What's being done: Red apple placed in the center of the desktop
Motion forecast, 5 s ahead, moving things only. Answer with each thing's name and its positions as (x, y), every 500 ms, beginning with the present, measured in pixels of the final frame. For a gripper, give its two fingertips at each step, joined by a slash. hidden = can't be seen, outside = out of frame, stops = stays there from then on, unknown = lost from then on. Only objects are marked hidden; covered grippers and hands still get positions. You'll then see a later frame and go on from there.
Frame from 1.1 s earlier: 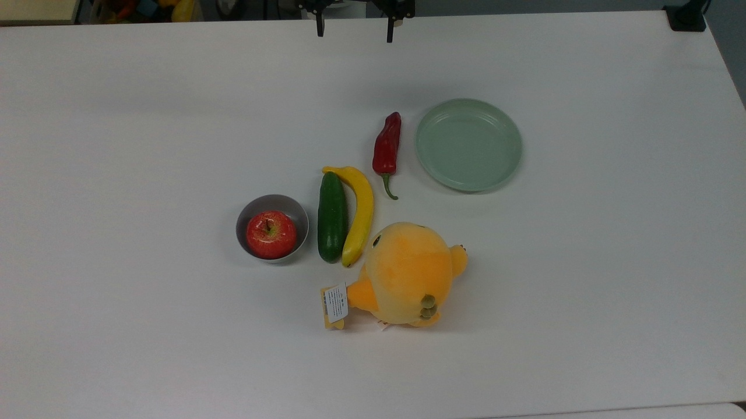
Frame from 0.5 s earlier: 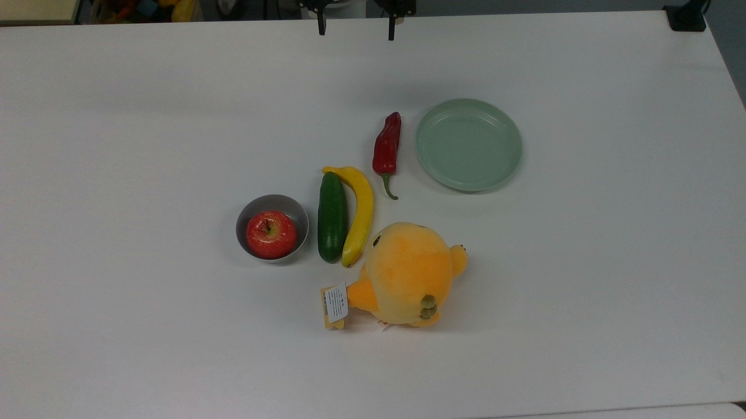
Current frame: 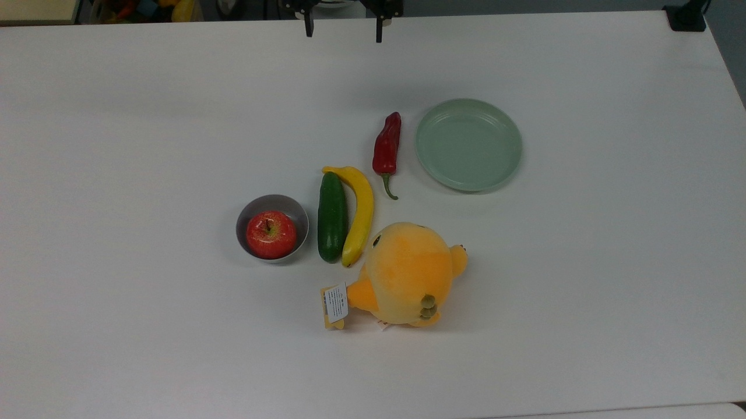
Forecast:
gripper: (314, 34)/(377, 39) (299, 55)/(361, 61) (274, 102)/(333, 111) (221, 164)/(276, 177) (208, 199)/(262, 211) (220, 210)/(275, 220) (241, 216)/(296, 226) (245, 224)/(296, 232) (247, 229)/(291, 235) stops

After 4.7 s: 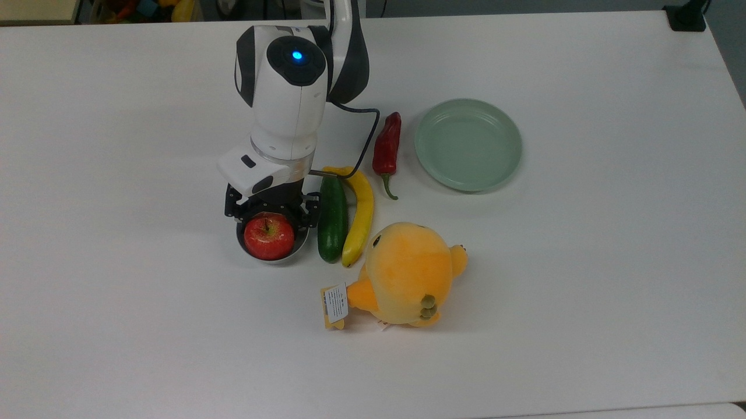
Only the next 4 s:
red apple: (269, 235) (270, 232) (272, 166) (288, 124) (317, 114) (332, 114) (330, 107) stops
gripper: (246, 229)/(291, 236) (247, 227)/(293, 234) (238, 161)/(285, 171) (268, 112)/(312, 118) (301, 108)/(341, 109) (312, 108)/(350, 107) (308, 107)/(354, 106) (291, 88)/(340, 84) (279, 42)/(339, 45)

